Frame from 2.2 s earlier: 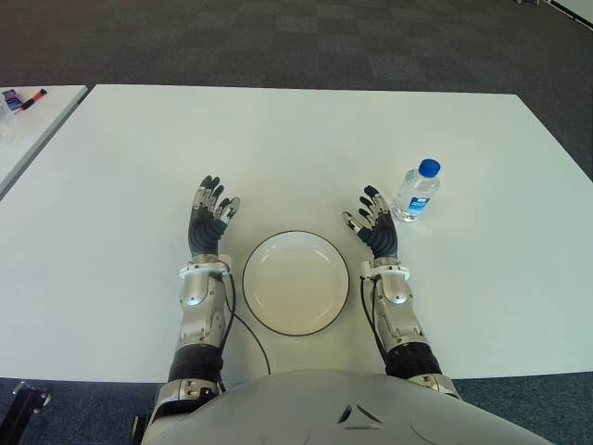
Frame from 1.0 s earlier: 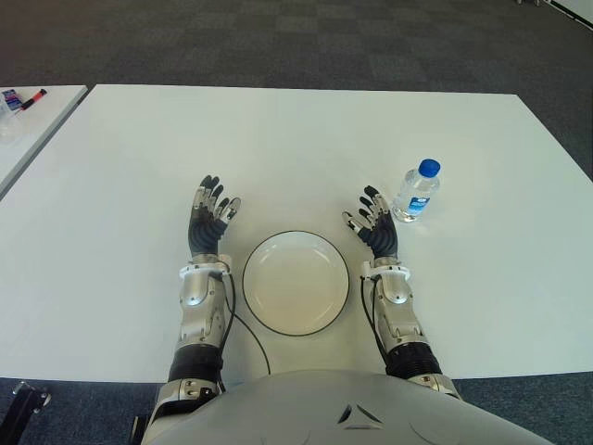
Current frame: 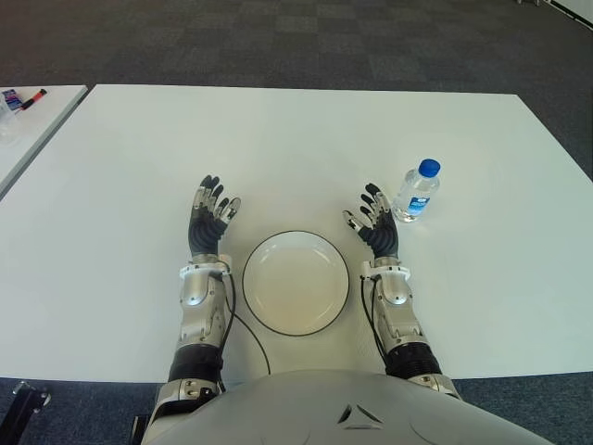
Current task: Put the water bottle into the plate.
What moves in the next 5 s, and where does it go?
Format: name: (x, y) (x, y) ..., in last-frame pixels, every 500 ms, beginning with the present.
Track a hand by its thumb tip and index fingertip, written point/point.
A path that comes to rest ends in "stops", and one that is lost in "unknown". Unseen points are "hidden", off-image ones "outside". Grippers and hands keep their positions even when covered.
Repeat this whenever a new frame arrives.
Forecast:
right robot hand: (345, 211)/(369, 184) (347, 206)/(373, 174) (352, 198)/(387, 159) (358, 195)/(401, 148) (365, 193)/(416, 138) (376, 194)/(434, 139) (389, 194)/(455, 140) (402, 190)/(475, 140) (410, 187)/(487, 144) (406, 189)/(478, 149) (402, 191)/(469, 155)

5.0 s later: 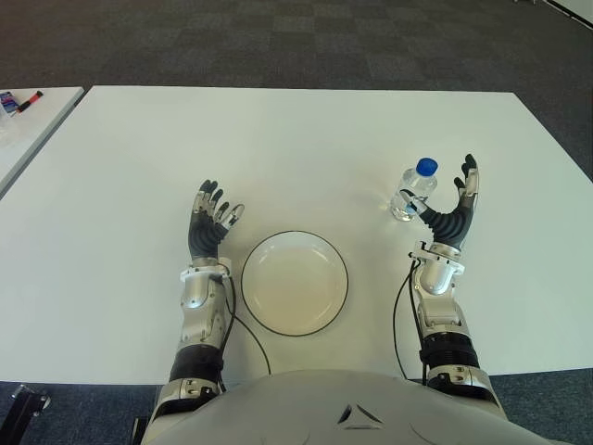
clear water bottle with blue cap: (416, 192) (416, 192) (416, 192) (416, 192) (414, 191) (409, 191) (403, 190) (400, 190) (396, 189) stops
right robot hand: (402, 191)/(469, 155) (399, 190)/(460, 158) (396, 189)/(453, 161) (392, 190)/(446, 165) (387, 193)/(437, 169) (381, 194)/(430, 170) (376, 194)/(423, 170) (374, 194)/(420, 170) (371, 194)/(416, 170) (370, 191)/(415, 168) (373, 187)/(414, 167)

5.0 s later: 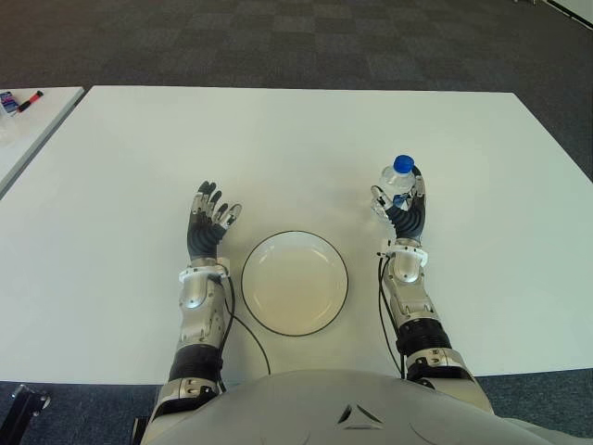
clear water bottle with blue cap: (393, 188) (388, 188) (380, 189) (372, 190) stops
right robot hand: (373, 187)/(414, 167) (370, 187)/(408, 167) (363, 193)/(400, 173) (356, 202)/(393, 181) (357, 202)/(394, 181) (357, 203)/(393, 181) (357, 204)/(393, 181) (355, 202)/(390, 181) (355, 194)/(388, 178) (352, 189)/(384, 172) (350, 188)/(379, 172)

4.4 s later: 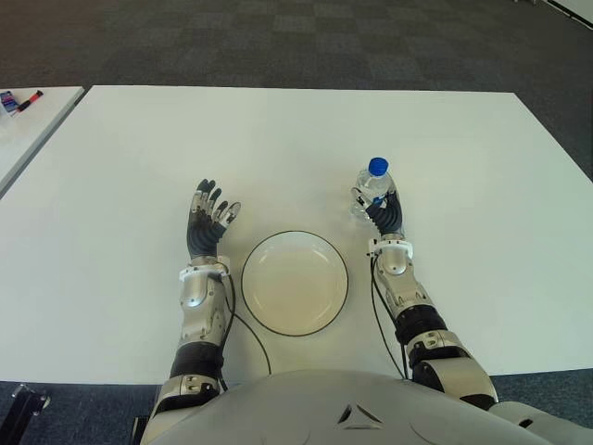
clear water bottle with blue cap: (371, 190) (369, 189) (367, 189) (366, 188) (365, 187) (366, 186) (367, 185) (366, 186) (365, 188) (358, 192) (356, 192)
right robot hand: (353, 189)/(385, 172) (350, 188)/(380, 172) (348, 188)/(376, 172) (344, 189)/(368, 174) (341, 190)/(362, 177) (342, 189)/(362, 176) (343, 187)/(362, 175) (344, 187)/(362, 176) (346, 188)/(362, 178) (338, 194)/(354, 182) (334, 199)/(351, 183)

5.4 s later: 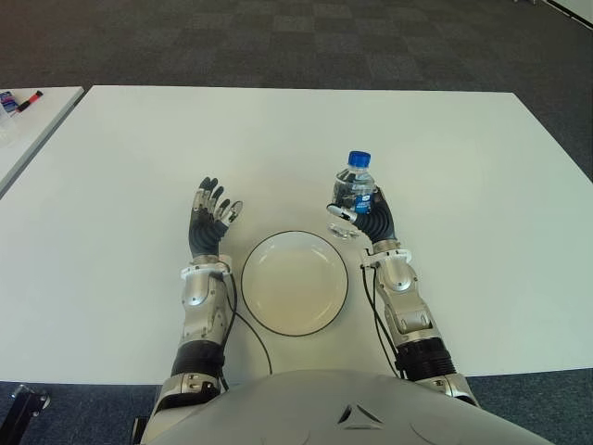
clear water bottle with blue cap: (351, 196) (344, 208) (337, 221) (329, 234) (323, 245) (323, 249) (320, 252) (317, 255) (311, 258) (304, 259) (301, 260)
left robot hand: (240, 202)/(207, 178) (241, 202)/(208, 178) (241, 201)/(209, 177) (241, 201)/(210, 177) (240, 200)/(211, 177) (240, 198)/(212, 176) (242, 197)/(215, 175) (244, 197)/(219, 174) stops
right robot hand: (328, 208)/(345, 187) (321, 224)/(336, 197) (315, 239)/(328, 206) (308, 255)/(319, 217) (301, 268)/(310, 229) (301, 271)/(309, 232) (298, 274)/(306, 236) (296, 277)/(303, 239) (291, 281)/(297, 242) (286, 284)/(290, 243) (284, 285)/(288, 244)

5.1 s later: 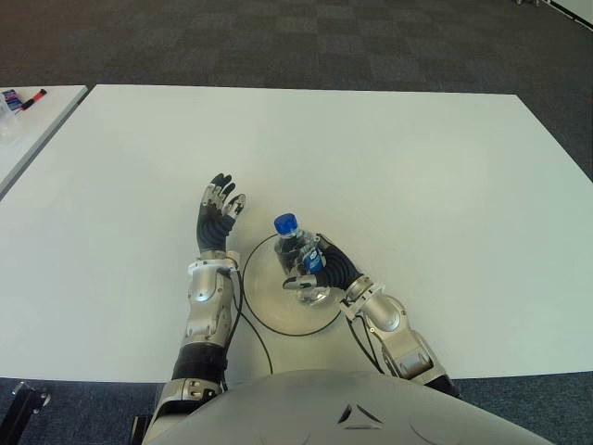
clear water bottle with blue cap: (301, 261) (302, 256) (304, 252) (305, 248) (283, 251) (271, 270) stops
right robot hand: (284, 285)/(287, 244) (285, 281)/(291, 238) (286, 277)/(294, 233) (287, 273)/(297, 227) (291, 260)/(294, 210) (294, 252)/(302, 199) (296, 248)/(307, 195) (296, 248)/(308, 193) (297, 247)/(309, 192) (301, 243)/(314, 188) (317, 225)/(333, 170)

